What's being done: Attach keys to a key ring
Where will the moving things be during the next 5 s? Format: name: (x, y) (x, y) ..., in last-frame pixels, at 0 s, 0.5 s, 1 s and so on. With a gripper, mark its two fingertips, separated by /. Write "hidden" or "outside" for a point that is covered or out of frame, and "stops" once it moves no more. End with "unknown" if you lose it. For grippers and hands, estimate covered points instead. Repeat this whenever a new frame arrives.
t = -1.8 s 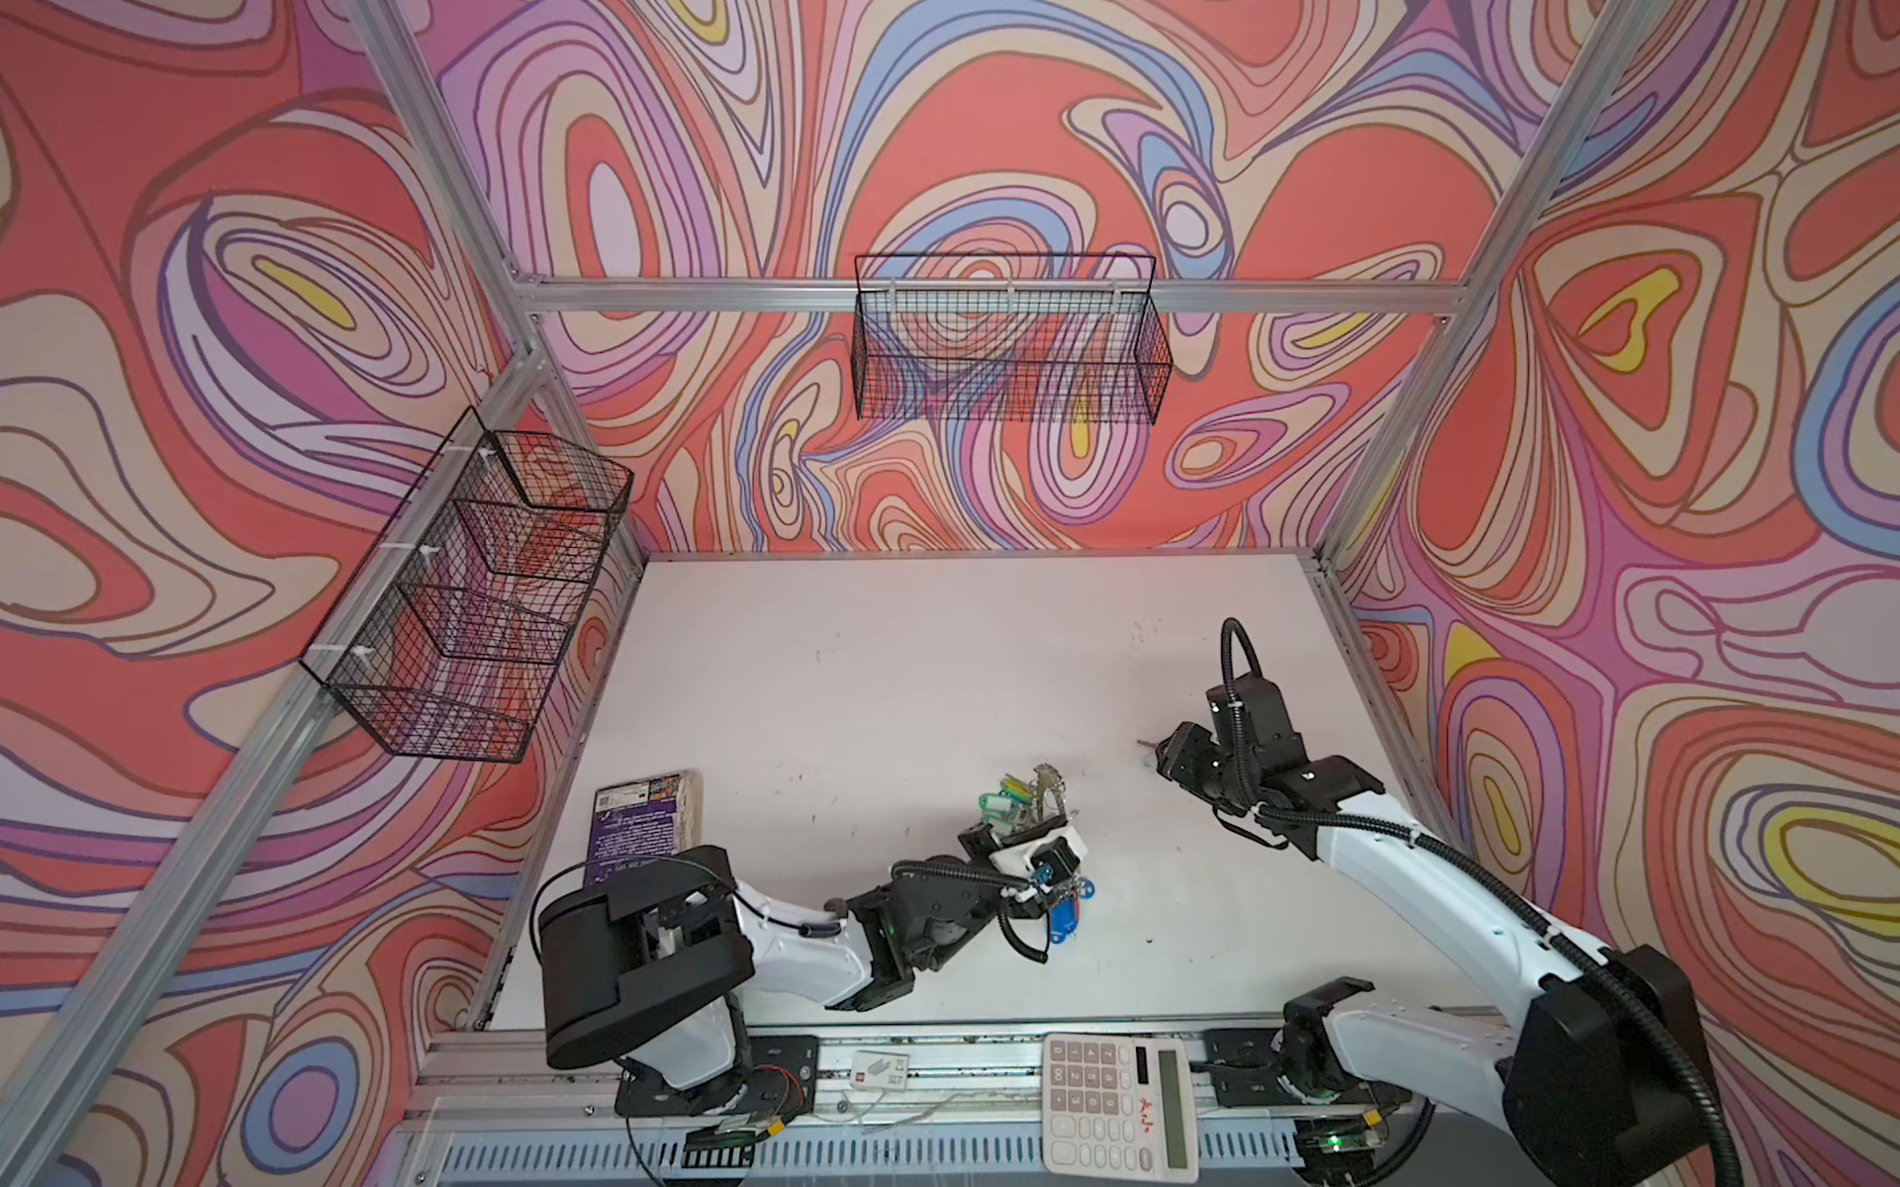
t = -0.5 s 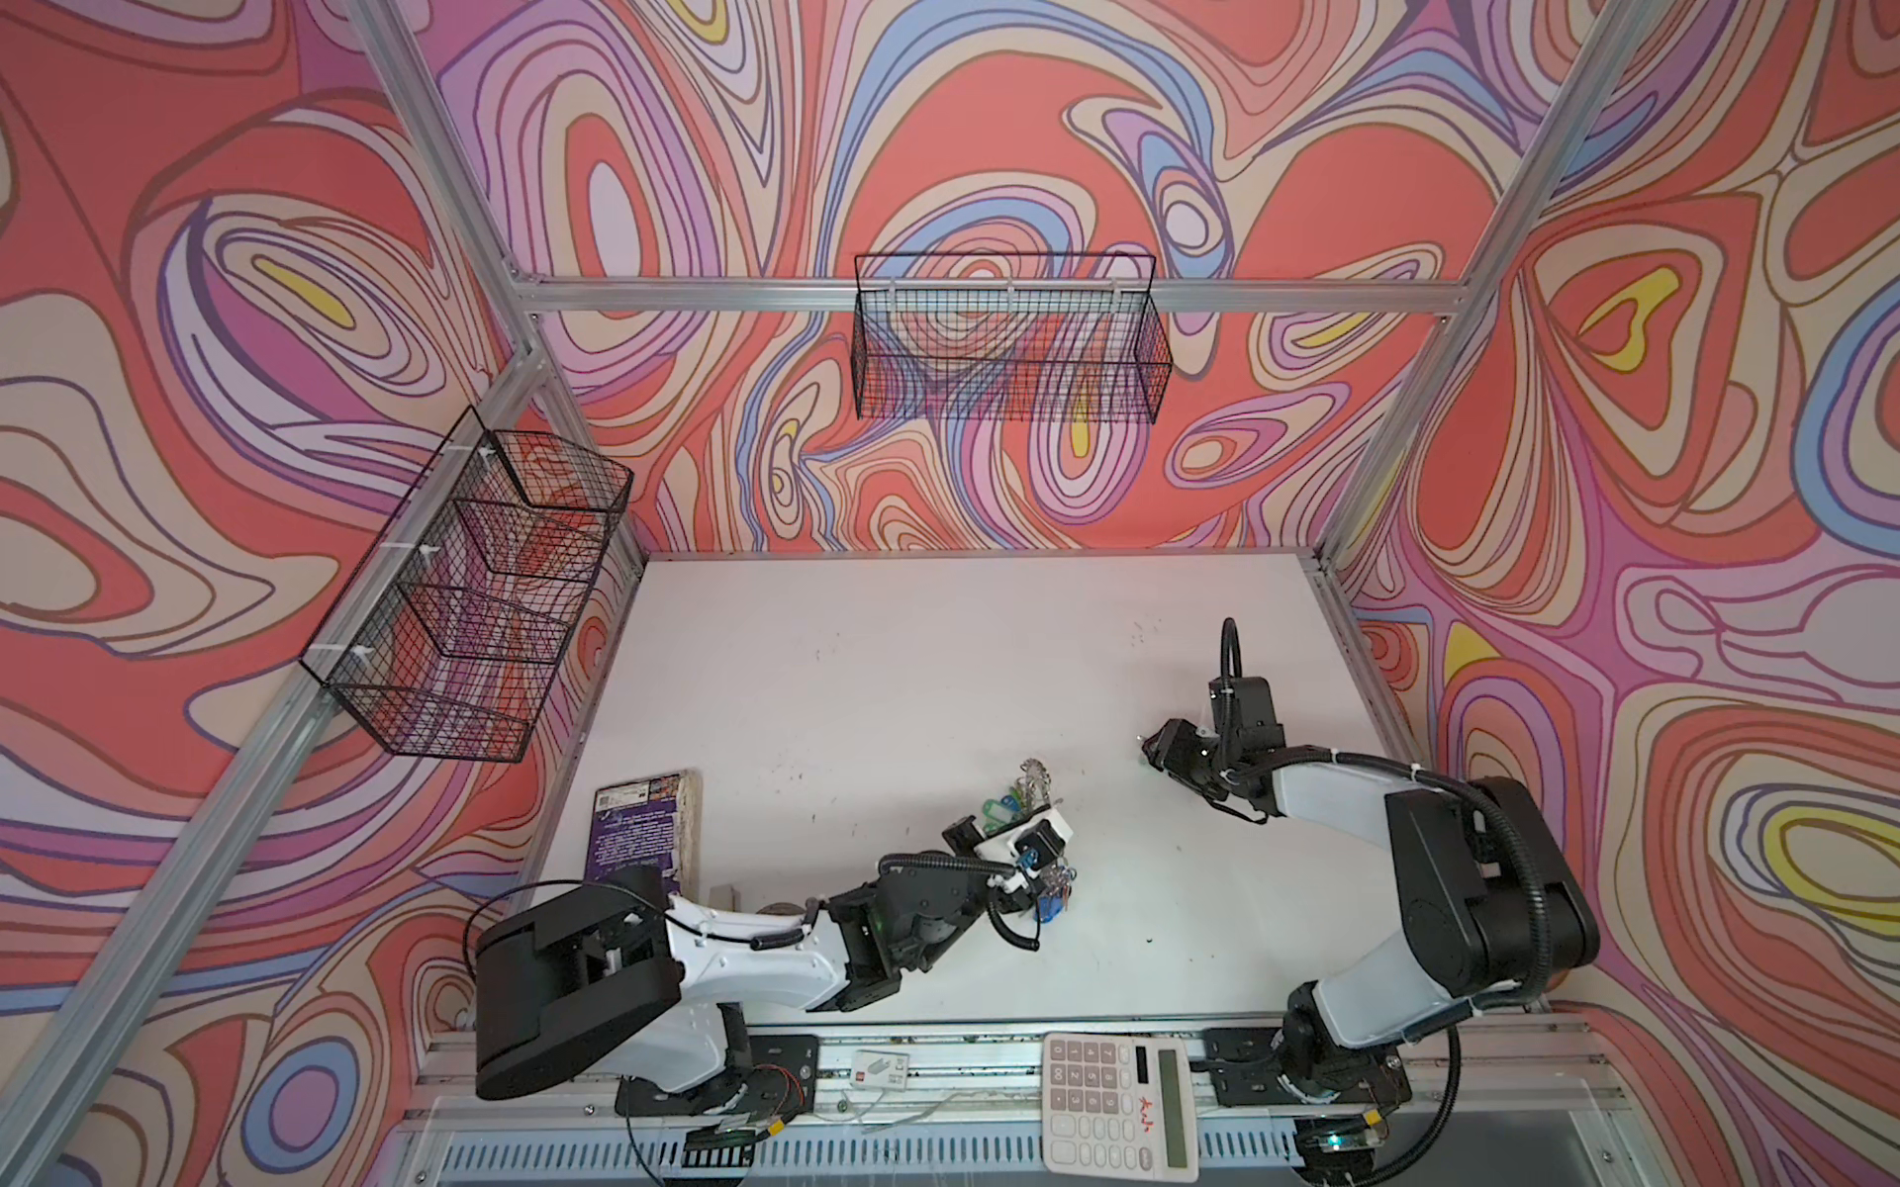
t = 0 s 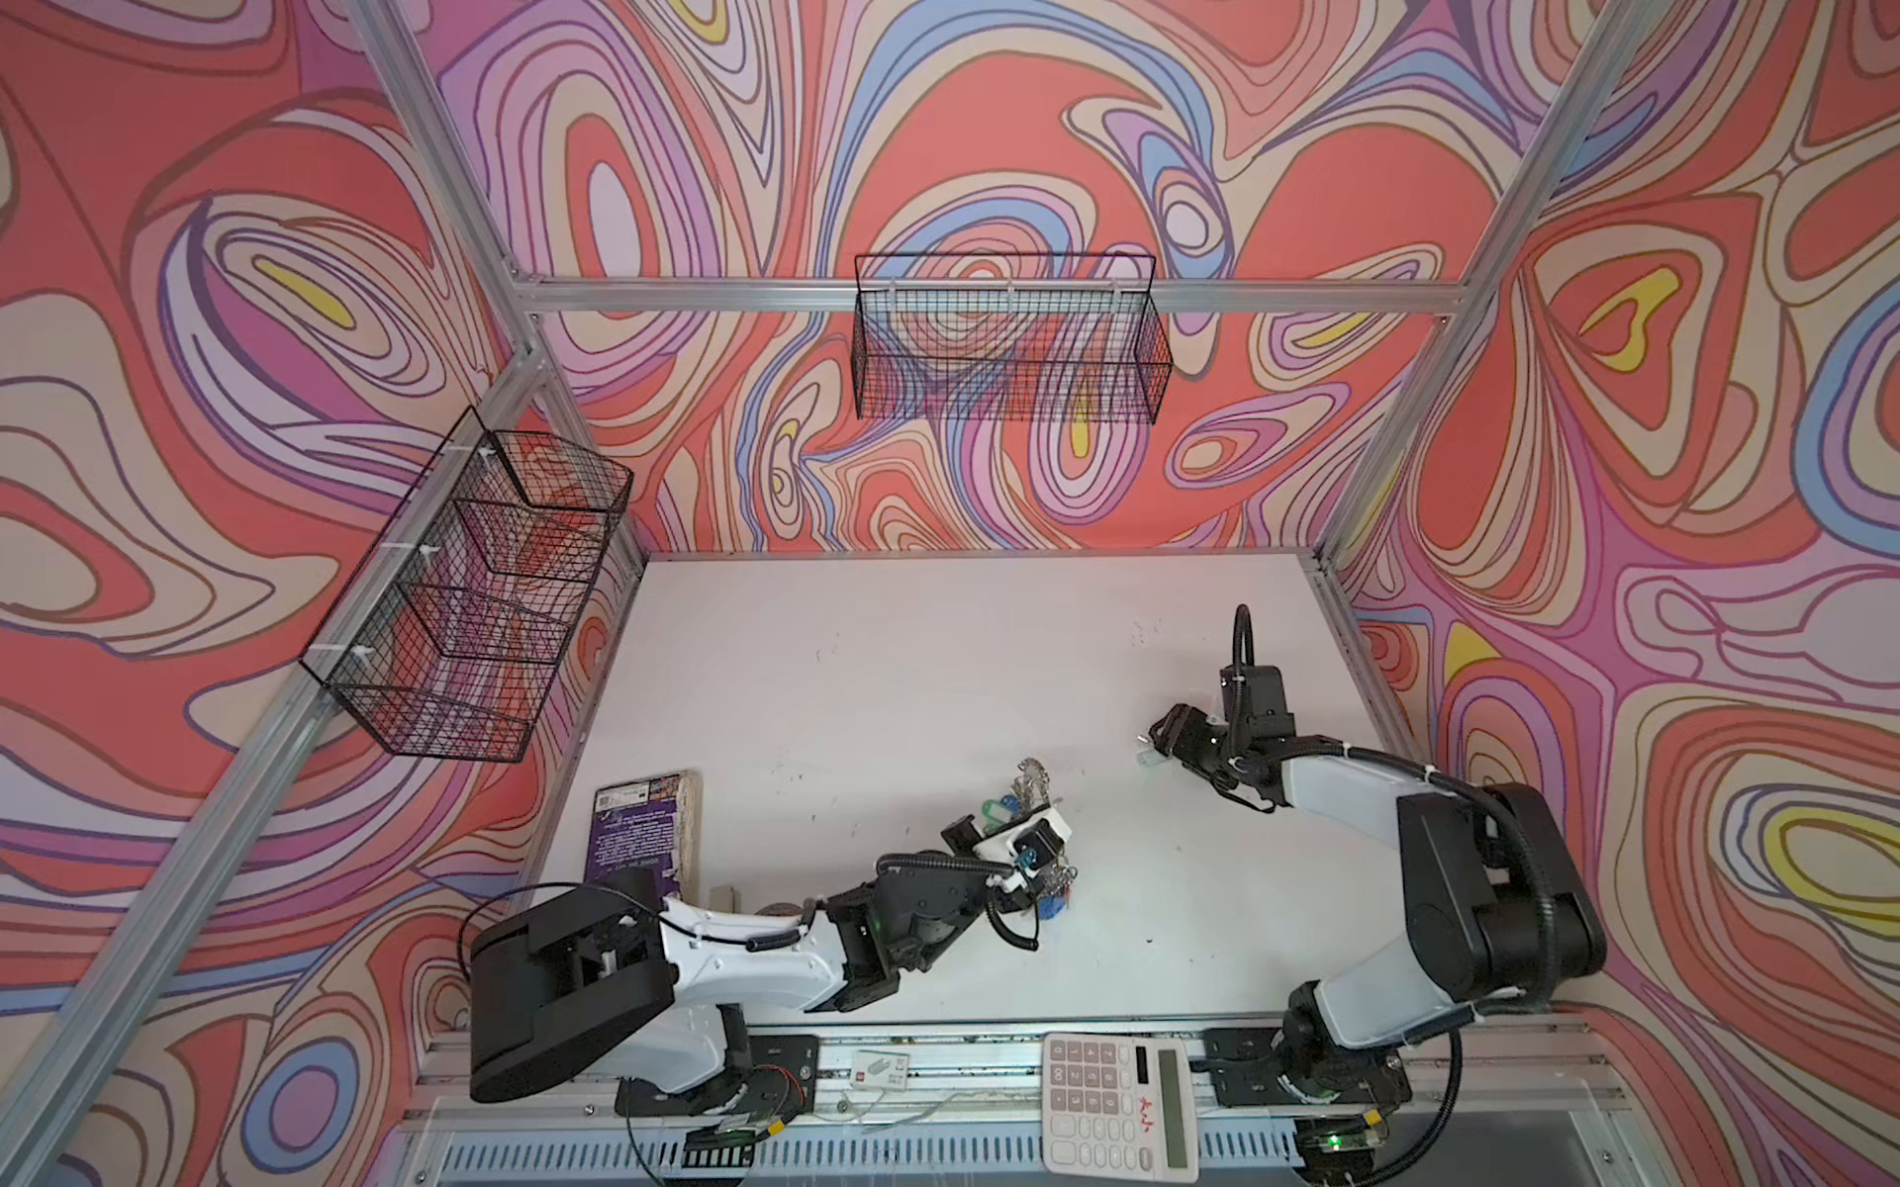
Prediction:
small key with pale green tag: (1152, 751) (1147, 758) (1139, 760) (1135, 753) (1134, 751) (1133, 755) (1128, 764) (1128, 783) stops
robot's right gripper: (1153, 731)/(1189, 753) (1135, 718)/(1165, 738) (1135, 751)/(1153, 763) (1138, 763)/(1156, 776) (1136, 760)/(1150, 771) (1136, 765)/(1145, 771) (1140, 774)/(1140, 774) (1160, 782)/(1161, 782) (1130, 788)/(1153, 799) (1137, 784)/(1147, 788) (1142, 788)/(1142, 788)

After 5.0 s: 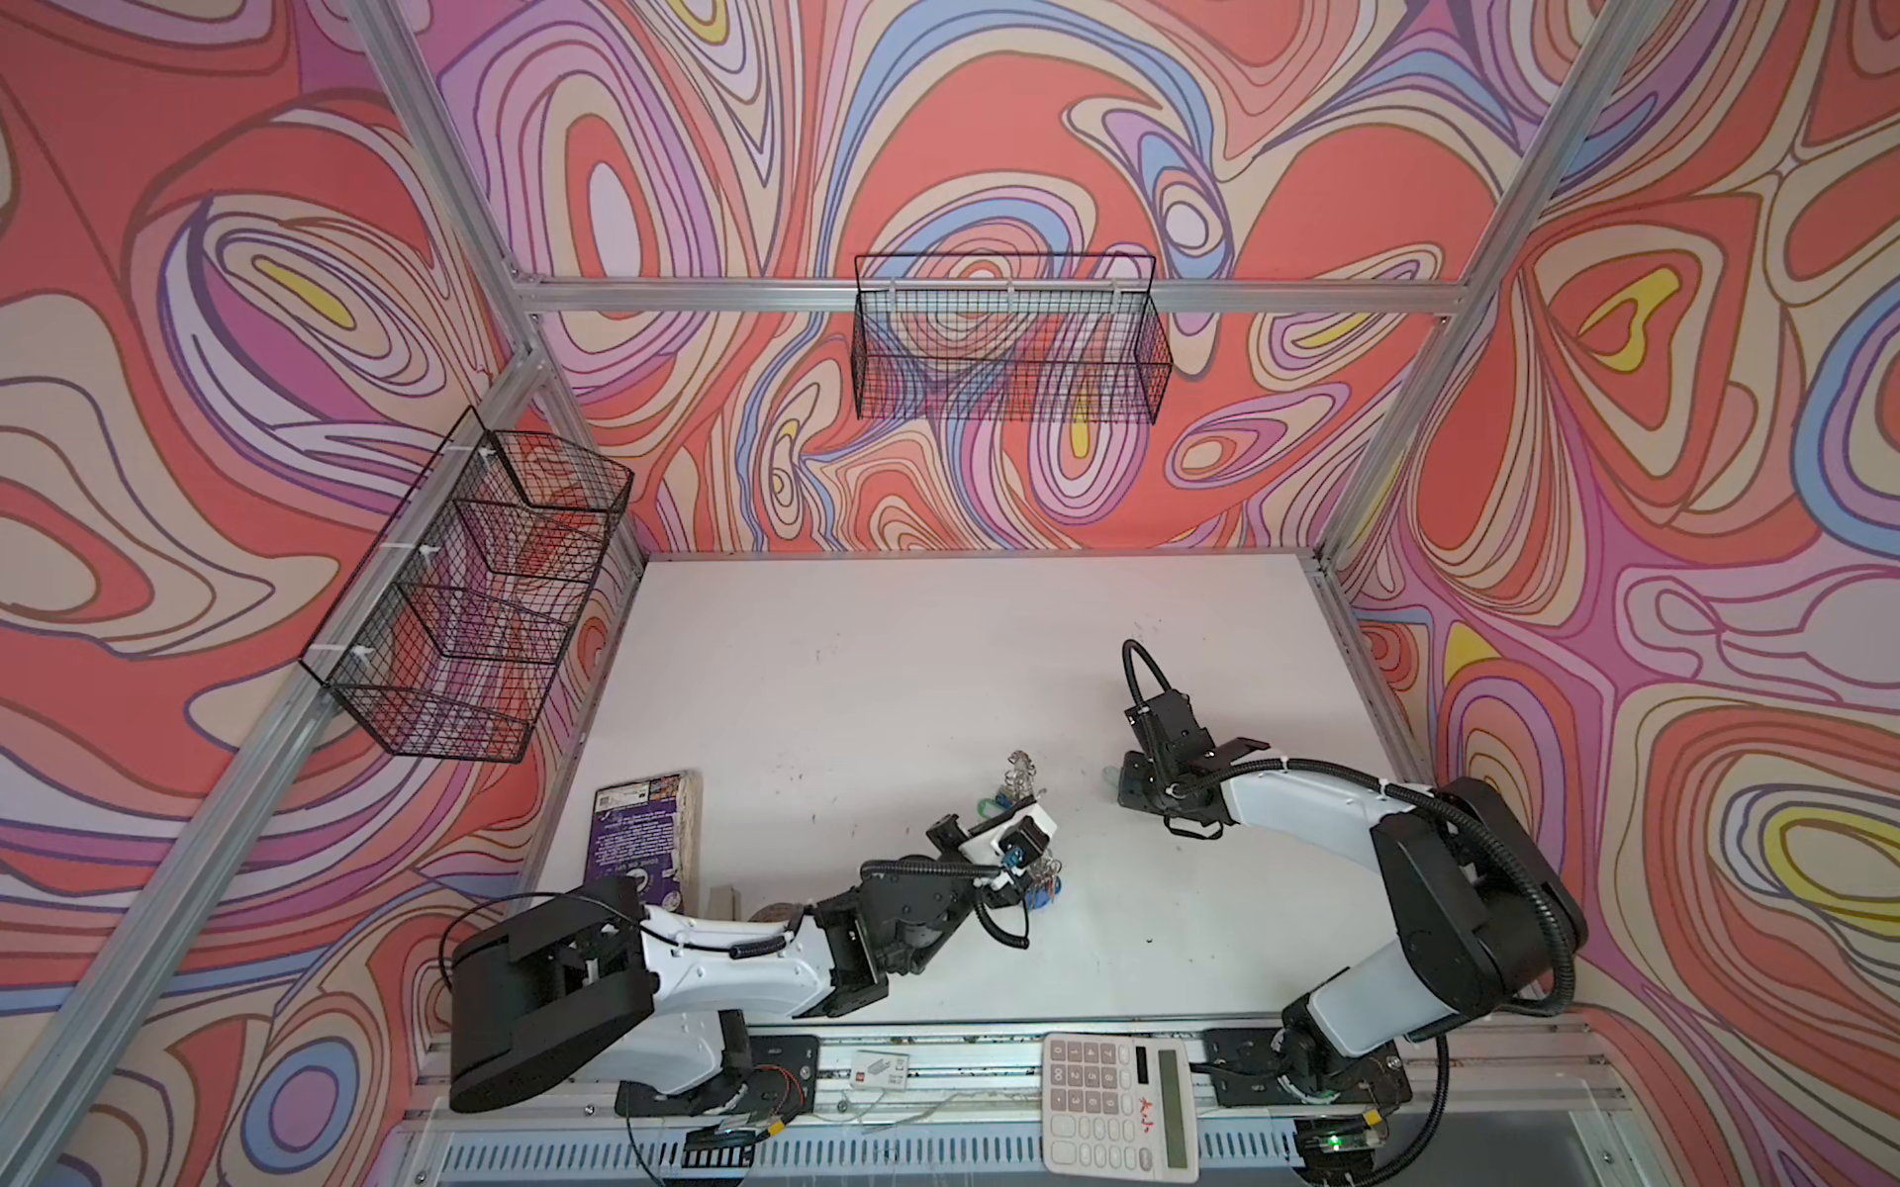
small key with pale green tag: (1119, 780) hidden hidden (1182, 780) stops
robot's right gripper: (1142, 788)/(1142, 788) (1109, 766)/(1131, 773) (1102, 783)/(1124, 792) (1191, 786)/(1219, 802) (1175, 760)/(1231, 796) (1124, 740)/(1175, 765) (1172, 722)/(1218, 745) (1191, 754)/(1221, 770) (1185, 766)/(1200, 774) stops

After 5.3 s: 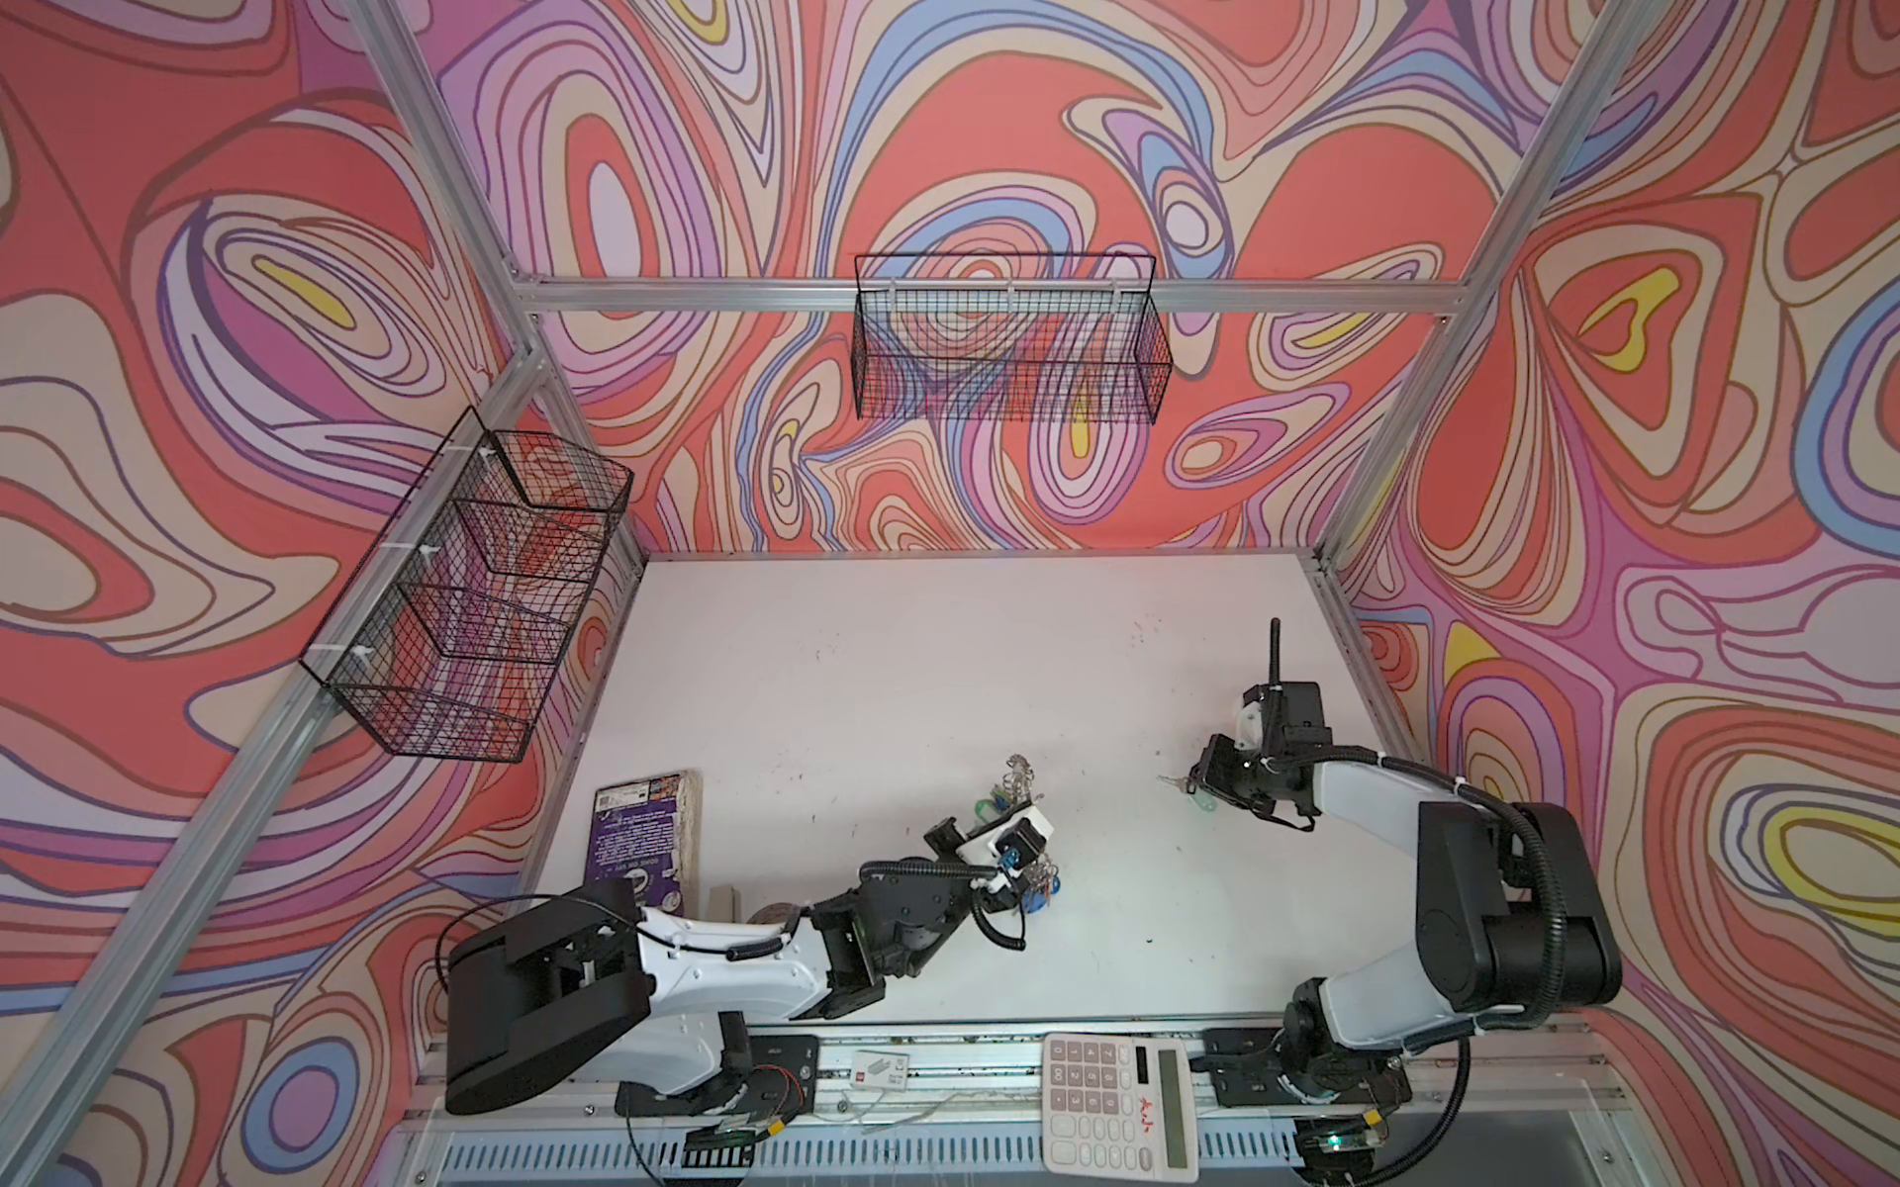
small key with pale green tag: (1193, 789) (1191, 786) (1187, 785) (1156, 762) (1098, 767) (1065, 786) (1060, 787) stops
robot's right gripper: (1192, 773)/(1201, 777) (1192, 773)/(1198, 776) (1194, 770)/(1194, 770) (1170, 736)/(1170, 736) (1097, 751)/(1097, 751) (1061, 780)/(1061, 780) stops

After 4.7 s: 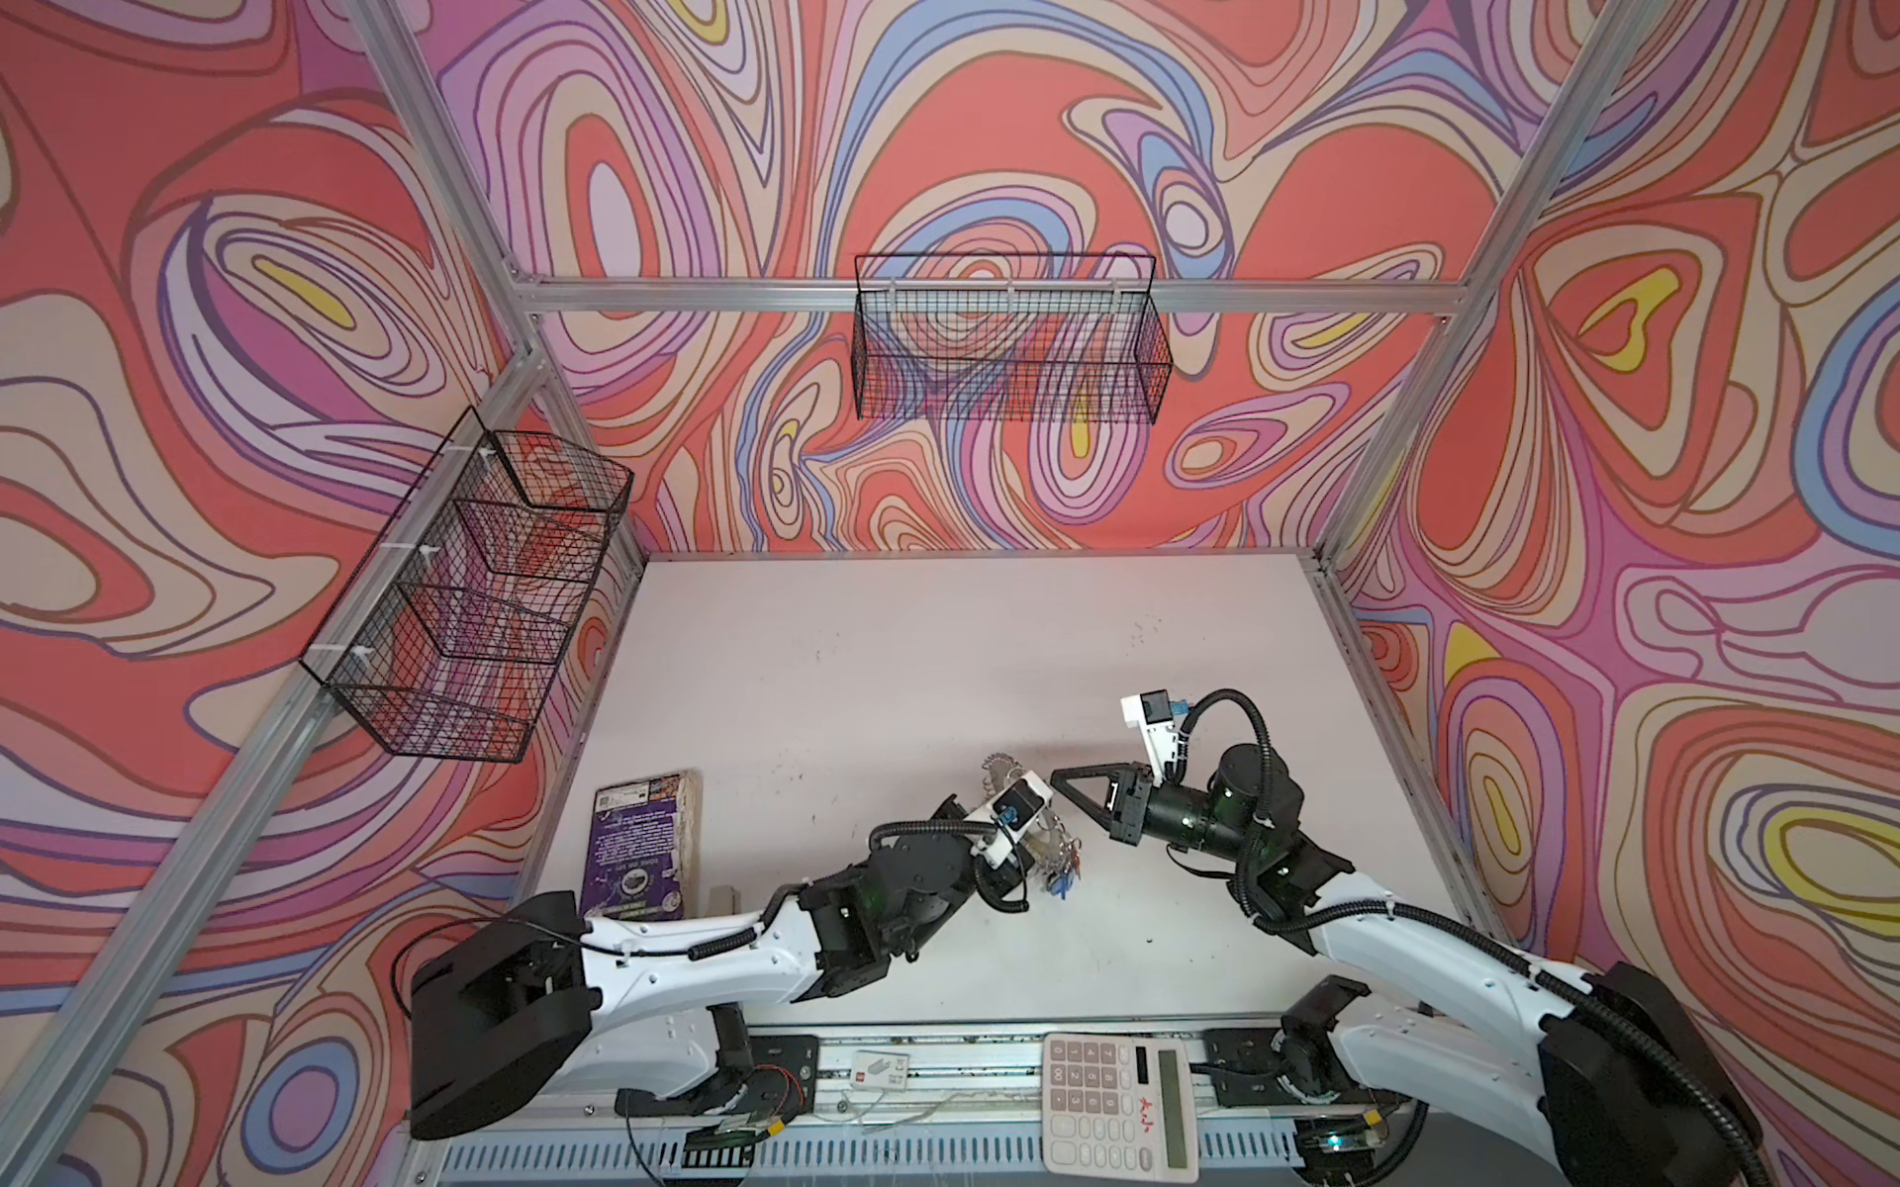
robot's right gripper: (1053, 776)/(1053, 776) (1044, 784)/(1045, 784) (1033, 782)/(1035, 782) (1071, 752)/(1078, 753) (1093, 732)/(1102, 719) (1061, 741)/(1062, 730) (1061, 744)/(1061, 739) (1057, 751)/(1055, 747) (1054, 760)/(1052, 758) (1056, 763)/(1056, 763) (1063, 770)/(1063, 770)

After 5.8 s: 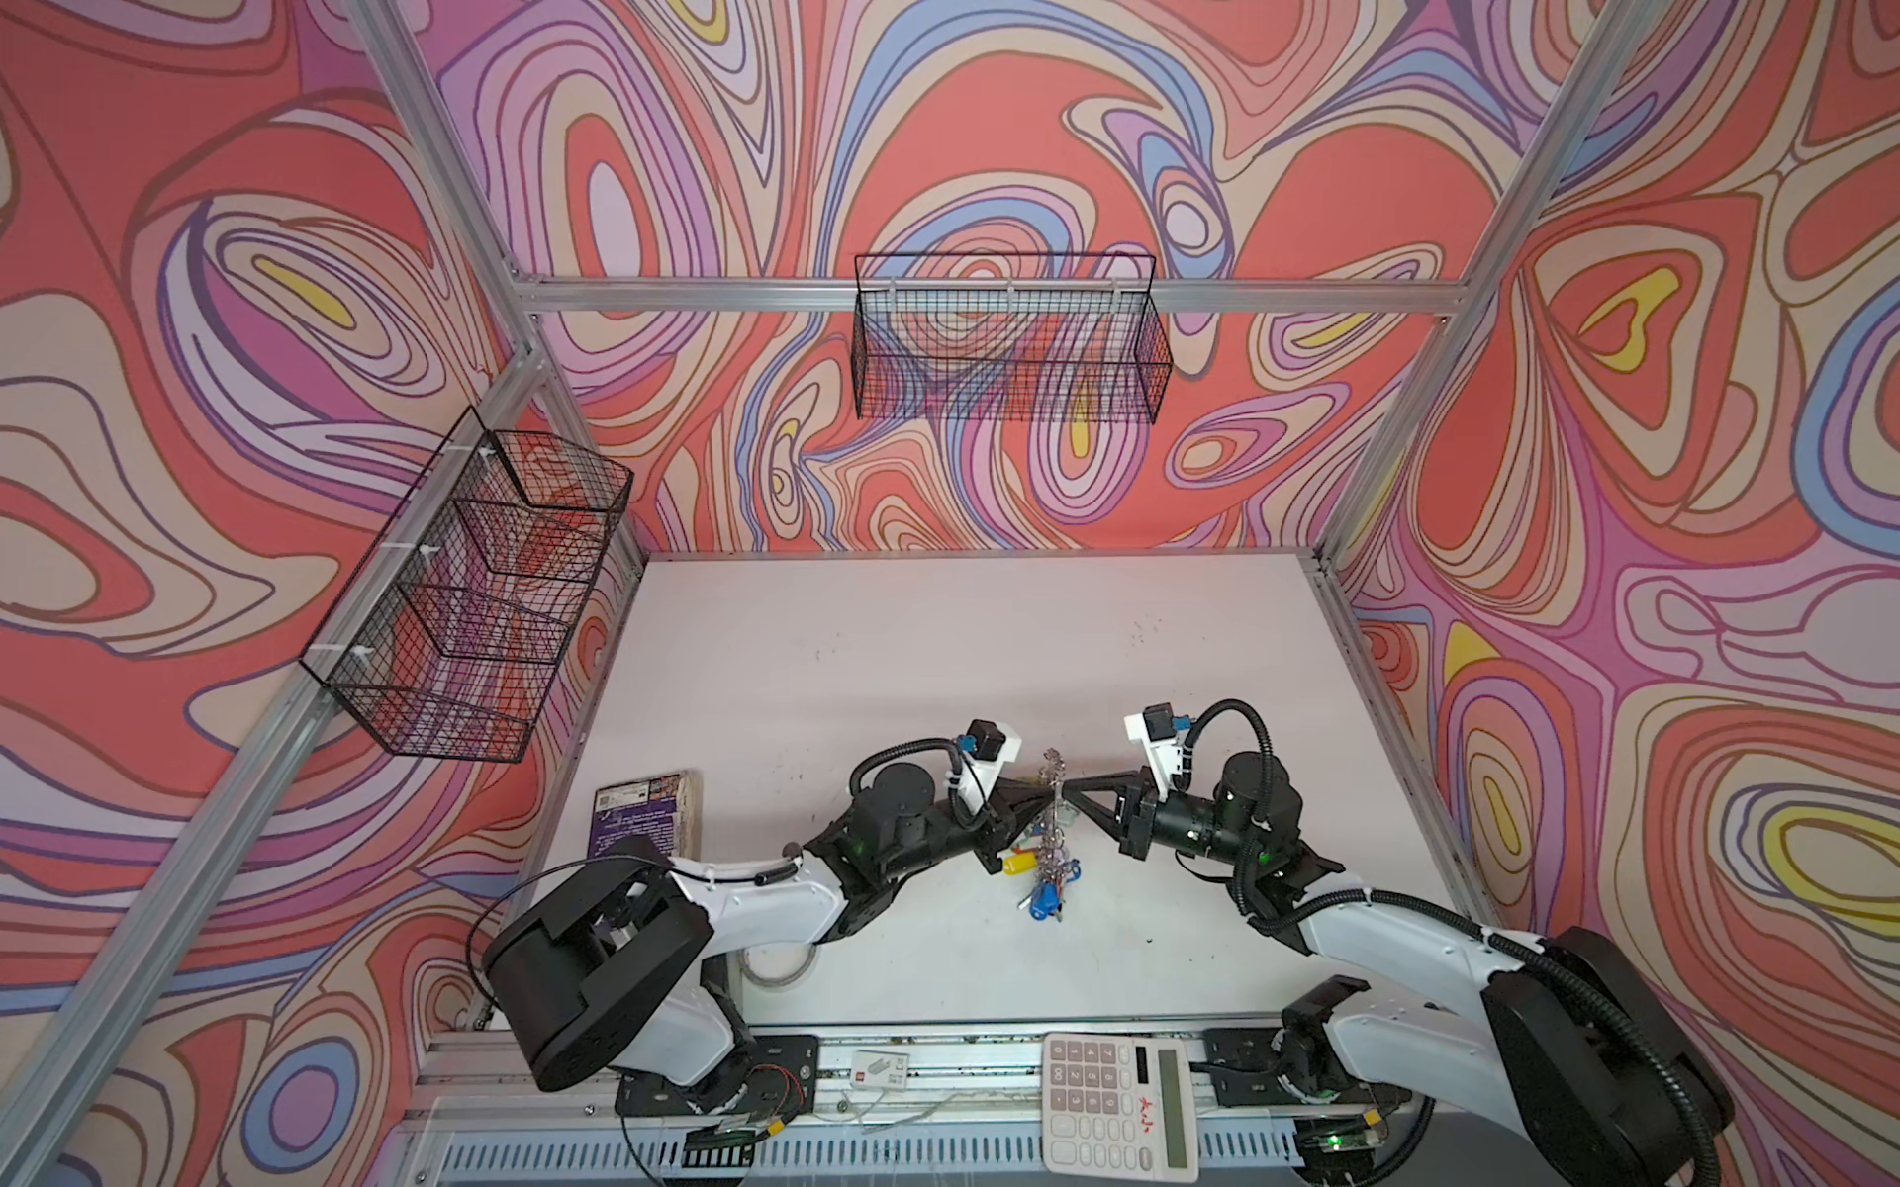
robot's right gripper: (1062, 789)/(1062, 789) (1063, 791)/(1063, 790) (1065, 783)/(1071, 773) (1078, 765)/(1085, 754) (1074, 755)/(1076, 748) (1071, 751)/(1071, 747) (1070, 756)/(1070, 753) (1068, 762)/(1068, 758) (1068, 762)/(1068, 762) (1074, 775)/(1074, 775) (1077, 774)/(1078, 774)

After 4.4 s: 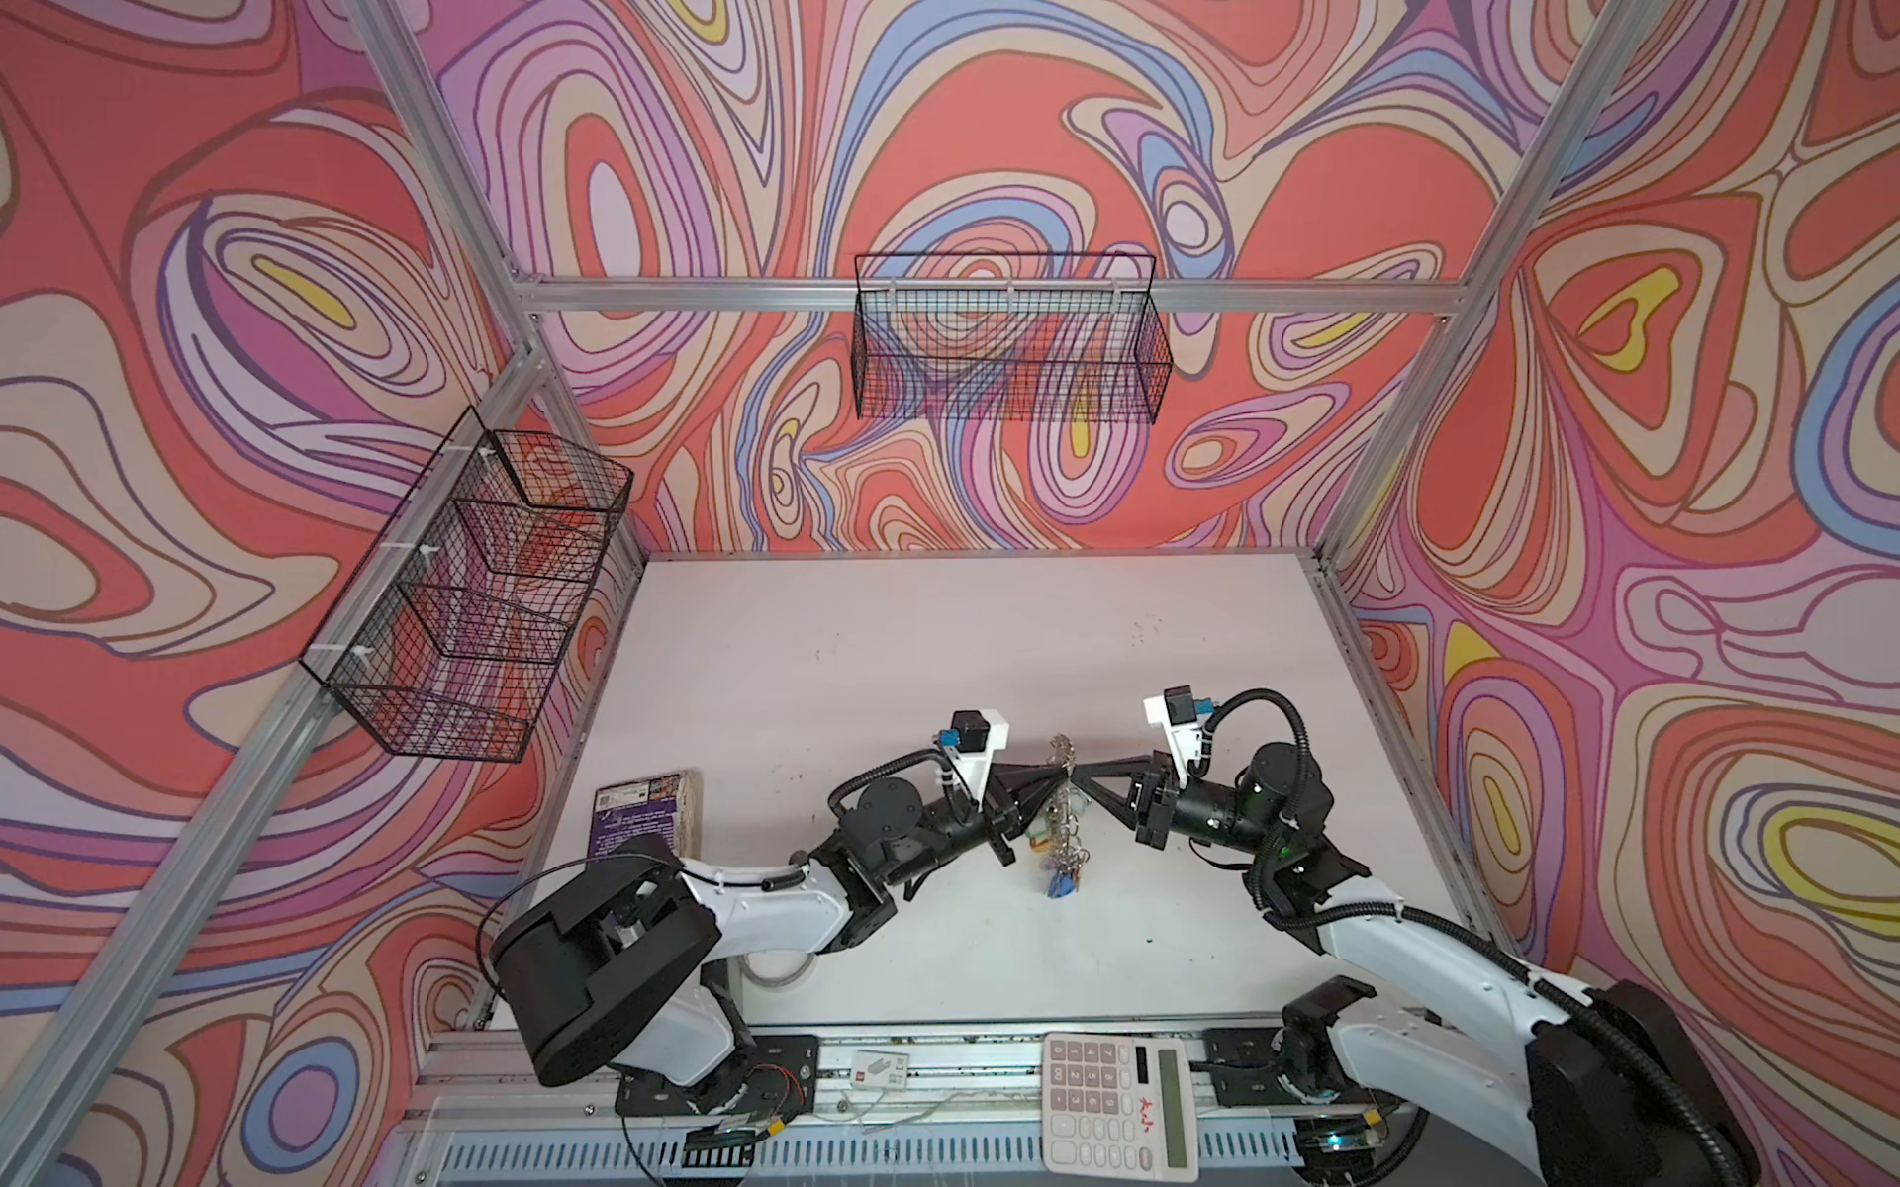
large key ring with colored key tags: (1060, 816) (1055, 821) (1050, 826) (1041, 841) (1036, 849) (1036, 849) (1036, 851) (1033, 854) (1033, 851) (1033, 843) (1033, 831)
robot's left gripper: (1064, 771)/(1064, 772) (1048, 786)/(1055, 793) (1026, 764)/(1039, 788) (1024, 786)/(1023, 823) (1046, 786)/(1042, 815) (1052, 791)/(1049, 807) (1048, 796)/(1047, 801) (1047, 802)/(1047, 803) (1035, 819)/(1035, 820) (1035, 799)/(1035, 800) (1038, 780)/(1038, 780)
robot's right gripper: (1074, 772)/(1074, 772) (1077, 773)/(1077, 773) (1075, 778)/(1075, 778) (1059, 798)/(1059, 797) (1057, 800)/(1057, 799) (1055, 801)/(1055, 801) (1054, 804)/(1054, 803) (1053, 808)/(1053, 808) (1060, 802)/(1064, 793) (1069, 778)/(1078, 766) (1062, 759)/(1077, 742)

